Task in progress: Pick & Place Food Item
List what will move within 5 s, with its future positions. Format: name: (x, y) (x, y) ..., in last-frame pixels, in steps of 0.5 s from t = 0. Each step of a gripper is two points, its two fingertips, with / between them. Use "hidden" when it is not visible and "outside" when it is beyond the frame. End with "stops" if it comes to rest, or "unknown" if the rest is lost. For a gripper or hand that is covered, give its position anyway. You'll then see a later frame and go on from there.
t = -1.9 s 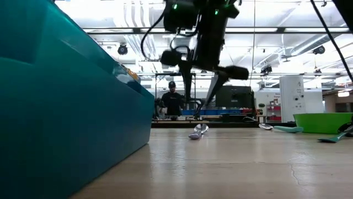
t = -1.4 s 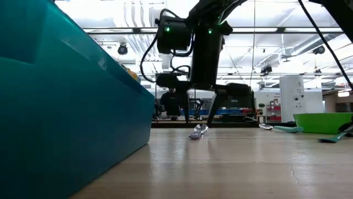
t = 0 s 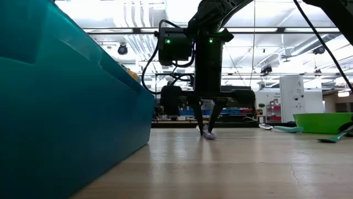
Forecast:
lavender-handled spoon: (206, 132) (203, 125) (200, 118) (181, 95) (148, 58) hidden hidden hidden hidden hidden hidden
robot's right gripper: (203, 135)/(207, 135) (201, 134)/(202, 134) (198, 127)/(199, 127) (190, 98)/(192, 98) (140, 50)/(141, 51) (124, 67)/(125, 68) (124, 93)/(125, 93) (124, 94)/(128, 97) (121, 92)/(131, 98) (138, 70)/(148, 74) (200, 71)/(209, 72)

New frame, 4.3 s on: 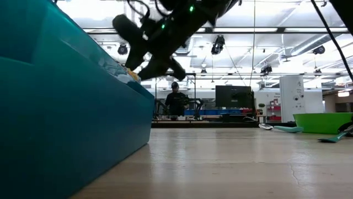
mint-handled spoon: (281, 128) (281, 128) (281, 128) (281, 128) (281, 128) (281, 128) (281, 128) (280, 128) (268, 122) (256, 116) (231, 100)
robot's right gripper: (124, 74)/(133, 79) (168, 66)/(178, 70) (230, 77)/(239, 76) (246, 95)/(261, 93) (259, 114)/(274, 114) (265, 130)/(280, 129) (267, 133)/(280, 132) (273, 133)/(274, 133) (271, 132)/(272, 132) (252, 119)/(253, 119) (219, 98)/(220, 98)

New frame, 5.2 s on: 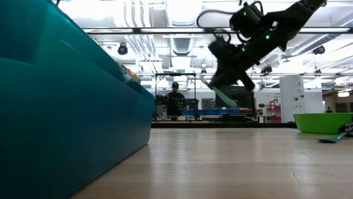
mint-handled spoon: (217, 92) (190, 73) hidden hidden hidden hidden hidden hidden hidden hidden hidden
robot's right gripper: (208, 87)/(209, 88) (183, 65)/(184, 66) (154, 61)/(154, 62) (121, 65)/(121, 67) (111, 92)/(112, 93) (116, 100)/(117, 101) (118, 100)/(120, 102) (115, 98)/(121, 103) (119, 79)/(125, 85) (149, 64)/(155, 69) (191, 54)/(198, 59)

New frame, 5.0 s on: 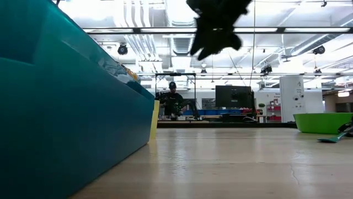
all-metal spoon: (340, 134) (340, 134) (340, 134) (340, 134) (340, 134) (340, 134) (340, 134) (334, 134) (328, 134) (323, 133) (311, 132)
robot's right gripper: (191, 54)/(198, 59) (250, 51)/(254, 58) (299, 78)/(311, 84) (309, 91)/(326, 95) (322, 115)/(343, 116) (338, 132)/outside (325, 138)/(347, 138) (324, 138)/(341, 139) (325, 137)/(327, 137) (325, 137)/(328, 137) (305, 128)/(307, 129)

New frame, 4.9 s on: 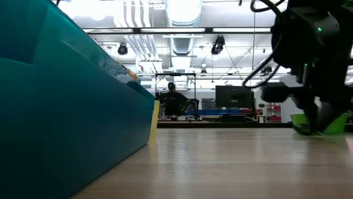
all-metal spoon: (319, 133) (280, 131) (277, 132) stops
robot's right gripper: (314, 133)/(317, 134) (264, 99)/(266, 99) (264, 101)/(264, 101) (258, 106)/(268, 109) (259, 123)/(274, 126) (260, 132)/(270, 134) (262, 139)/(272, 140) (264, 140)/(274, 141) (264, 139)/(274, 140) (269, 138)/(271, 138) (269, 138)/(271, 138)

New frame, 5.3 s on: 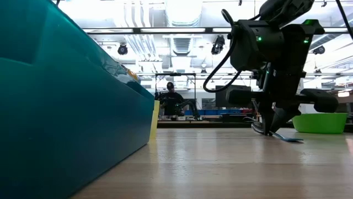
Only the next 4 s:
all-metal spoon: (275, 133) (272, 131) (265, 125) (236, 102) (205, 82) (167, 66) (151, 62) hidden hidden
robot's right gripper: (267, 135)/(269, 135) (263, 132)/(265, 132) (260, 129)/(262, 129) (236, 109)/(238, 109) (191, 76)/(192, 76) (154, 60)/(155, 60) (134, 69)/(135, 70) (116, 95)/(117, 96) (118, 101)/(121, 103)

